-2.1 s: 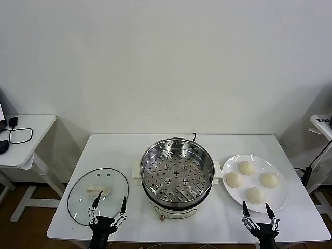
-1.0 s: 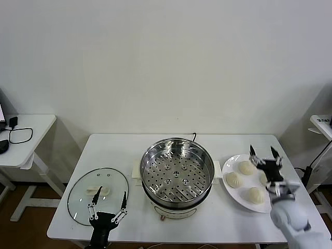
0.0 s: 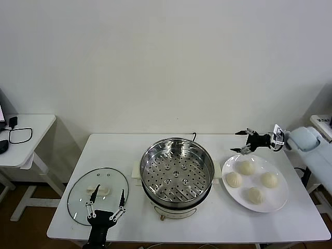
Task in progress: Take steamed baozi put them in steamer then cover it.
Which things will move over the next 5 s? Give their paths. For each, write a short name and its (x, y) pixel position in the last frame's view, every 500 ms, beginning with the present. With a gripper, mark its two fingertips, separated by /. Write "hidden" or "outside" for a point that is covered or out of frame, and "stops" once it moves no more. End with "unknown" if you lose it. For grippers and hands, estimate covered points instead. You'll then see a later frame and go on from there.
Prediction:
white baozi: (246, 168) (246, 168) (246, 168) (238, 157) (229, 146) (220, 136) (184, 139) (176, 153) (173, 158) stops
robot's left gripper: (98, 185)/(123, 189) (96, 186)/(121, 190) (95, 187)/(121, 191) (94, 187)/(119, 191) (94, 186)/(120, 190) (95, 185)/(121, 189) (92, 185)/(118, 189) stops
robot's right gripper: (239, 142)/(238, 158) (246, 154)/(250, 171) (246, 158)/(251, 175) (245, 162)/(250, 175) (241, 154)/(247, 166) (201, 128)/(212, 138) (171, 143)/(186, 148) (169, 156)/(183, 159) (166, 157)/(186, 160) (197, 139)/(213, 153) (229, 152)/(239, 169)

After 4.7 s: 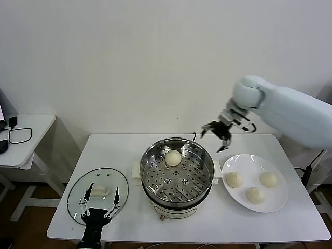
white baozi: (234, 179) (234, 179) (234, 179) (234, 179) (234, 177) (226, 160) (200, 146) (172, 155) (159, 168) (156, 175) (156, 176)
robot's left gripper: (92, 183)/(118, 187) (91, 183)/(116, 187) (90, 184)/(116, 187) (89, 183)/(115, 187) (89, 183)/(115, 186) (89, 181)/(115, 185) (89, 179)/(115, 183) (88, 177)/(114, 180) stops
robot's right gripper: (215, 140)/(229, 156) (232, 161)/(241, 178) (233, 172)/(241, 189) (232, 173)/(239, 189) (233, 172)/(238, 186) (222, 146)/(229, 160) (188, 138)/(197, 153) (166, 154)/(173, 169) (156, 165)/(164, 180) (154, 168)/(162, 185) (158, 160)/(167, 180)

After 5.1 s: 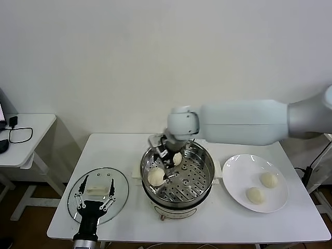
white baozi: (256, 195) (256, 195) (256, 195) (256, 195) (256, 195) (255, 194) (245, 173) (223, 170) (198, 174) (183, 180) (183, 189)
robot's right gripper: (163, 155)/(172, 175) (220, 143)/(231, 162) (252, 171)/(263, 190) (255, 184)/(265, 203) (252, 186)/(262, 205) (252, 189)/(260, 203) (238, 164)/(248, 177) (196, 145)/(211, 155) (178, 169)/(196, 171) (176, 185)/(193, 183) (176, 192)/(193, 189)

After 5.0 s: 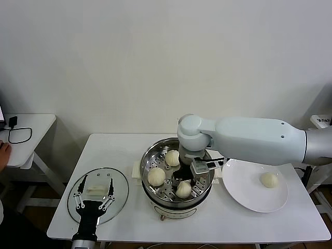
white baozi: (269, 180) (269, 180) (269, 180) (269, 180) (269, 180) (269, 180) (267, 175) (263, 167) (245, 153) (211, 148) (198, 156)
robot's right gripper: (176, 192)/(193, 189) (172, 188)/(194, 184) (189, 152)/(210, 163) (242, 144)/(252, 162) (264, 163)/(271, 180) (267, 170)/(273, 187) (268, 173)/(273, 188) (267, 169)/(272, 183) (242, 145)/(248, 158) (205, 142)/(214, 156) (193, 153)/(203, 167)

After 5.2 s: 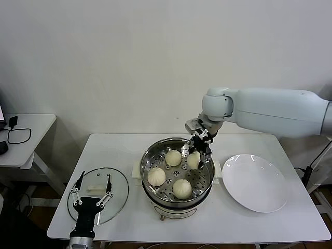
white baozi: (195, 160) (195, 164) (195, 166) stops
black adapter with cable: (18, 130) (18, 130) (15, 129) (11, 125) (7, 121) hidden hidden hidden hidden hidden hidden
robot's left gripper: (83, 172)/(110, 175) (83, 172)/(110, 175) (82, 172)/(109, 175) (82, 171)/(109, 174) (81, 168)/(108, 172) (77, 164)/(104, 169) (76, 170)/(97, 178) (88, 183)/(99, 193) (92, 186)/(99, 196) (93, 182)/(99, 192) (93, 178)/(99, 188)
robot's right gripper: (192, 156)/(201, 169) (192, 161)/(201, 174) (191, 160)/(202, 176) (184, 154)/(195, 172) (175, 101)/(169, 122) (215, 88)/(195, 99) (253, 122)/(232, 123) (261, 142)/(240, 140) (262, 150)/(241, 148) (262, 153)/(241, 152) (261, 155)/(241, 153)

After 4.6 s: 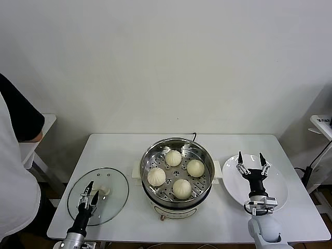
glass lid with white handle: (98, 197) (98, 197) (98, 197) (98, 197) (95, 196) (92, 188) (116, 179) (140, 171) (163, 165) (173, 167) (177, 169)
robot's left gripper: (93, 181)/(99, 191) (94, 177)/(99, 187) (95, 174)/(101, 184) (97, 175)/(101, 182) (99, 180)/(100, 182) (84, 169)/(85, 170) (87, 139)/(89, 140) (130, 133)/(131, 135) (161, 140)/(161, 142) (174, 143)/(174, 145) (179, 146)/(179, 148)

